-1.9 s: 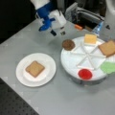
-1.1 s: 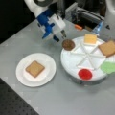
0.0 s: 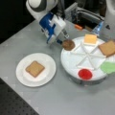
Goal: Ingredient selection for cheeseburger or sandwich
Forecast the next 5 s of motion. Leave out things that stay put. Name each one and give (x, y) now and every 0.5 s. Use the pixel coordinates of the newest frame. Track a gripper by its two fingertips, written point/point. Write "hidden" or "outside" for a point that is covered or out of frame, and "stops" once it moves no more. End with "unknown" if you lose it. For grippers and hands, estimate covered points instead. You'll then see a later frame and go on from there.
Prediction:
brown burger patty: (68, 45) (68, 45) (68, 45) (68, 45) (68, 45) (68, 45) (68, 45) (69, 45) (67, 43) (64, 41) (58, 37)
gripper: (63, 44)/(68, 39) (64, 44)/(68, 38) (64, 45)/(68, 39) (64, 45)/(69, 39) (64, 46)/(69, 40) (64, 46)/(69, 40) (65, 45)/(69, 40) (66, 44)/(67, 42) (66, 43)/(66, 43) (62, 39)/(62, 39) (56, 36)/(57, 35)

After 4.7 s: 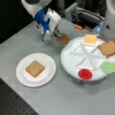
brown burger patty: (63, 40) (56, 35) (51, 35) (47, 41) (41, 49) (38, 54) (37, 57) (35, 60) (33, 63) (32, 65) (32, 66)
gripper: (60, 38)/(61, 38) (53, 34)/(53, 33) (49, 32)/(49, 32) (45, 40)/(46, 39) (39, 47)/(39, 47) (37, 53)/(37, 53) (36, 55)/(36, 55) (34, 58)/(35, 58) (31, 61)/(31, 61) (30, 63)/(30, 63) (31, 63)/(31, 63)

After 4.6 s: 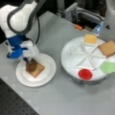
brown burger patty: (32, 65) (32, 66) (32, 66) (33, 66) (36, 68) (38, 70) stops
gripper: (30, 63)/(30, 63) (31, 63)/(31, 63) (31, 64)/(32, 64) (31, 64)/(32, 64) (30, 63)/(32, 63) (27, 62)/(35, 63) (26, 61)/(35, 60) (28, 57)/(36, 56) (28, 49)/(37, 50) (40, 42)/(49, 45) (54, 34)/(65, 38)

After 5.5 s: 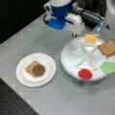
gripper: (62, 31)/(74, 36) (68, 32)/(81, 38) (71, 34)/(85, 40) (78, 35)/(91, 42) (80, 38)/(94, 45) (80, 40)/(93, 48) (81, 42)/(94, 49) (81, 45)/(94, 53) (81, 48)/(94, 55) (80, 51)/(93, 58) (80, 51)/(93, 58)

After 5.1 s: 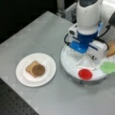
brown bread slice: (108, 49) (108, 49) (108, 49) (108, 49) (108, 49) (108, 48) (108, 48) (106, 45) (104, 44) hidden hidden
green lettuce leaf: (109, 68) (109, 68) (109, 68) (109, 68) (109, 68) (109, 67) (109, 67) (111, 64) (112, 62) (113, 57) (112, 52)
red tomato slice: (85, 74) (85, 74) (85, 74) (85, 74) (85, 74) (85, 74) (87, 74) (90, 75) (93, 74) (101, 73) (106, 70)
gripper: (80, 51)/(93, 58) (81, 50)/(94, 57) (81, 50)/(93, 57) (80, 50)/(93, 58) (80, 51)/(93, 58) (81, 52)/(94, 59) (80, 53)/(94, 59) (79, 54)/(94, 58) (79, 55)/(95, 58) (80, 57)/(95, 56) (80, 59)/(95, 55)

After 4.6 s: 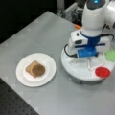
yellow cheese slice: hidden (72, 44) (70, 45) (69, 46) stops
green lettuce leaf: (113, 56) (111, 52) (110, 49) (109, 48) stops
red tomato slice: (103, 72) (107, 70) (109, 67) (110, 66) stops
gripper: (80, 57)/(95, 56) (80, 59)/(94, 55) (81, 61)/(93, 54) (81, 61)/(93, 54) (82, 59)/(95, 53) (83, 58)/(97, 53) (84, 57)/(98, 51) (85, 55)/(100, 50) (87, 52)/(103, 49) (84, 45)/(101, 45) (80, 37)/(97, 40)

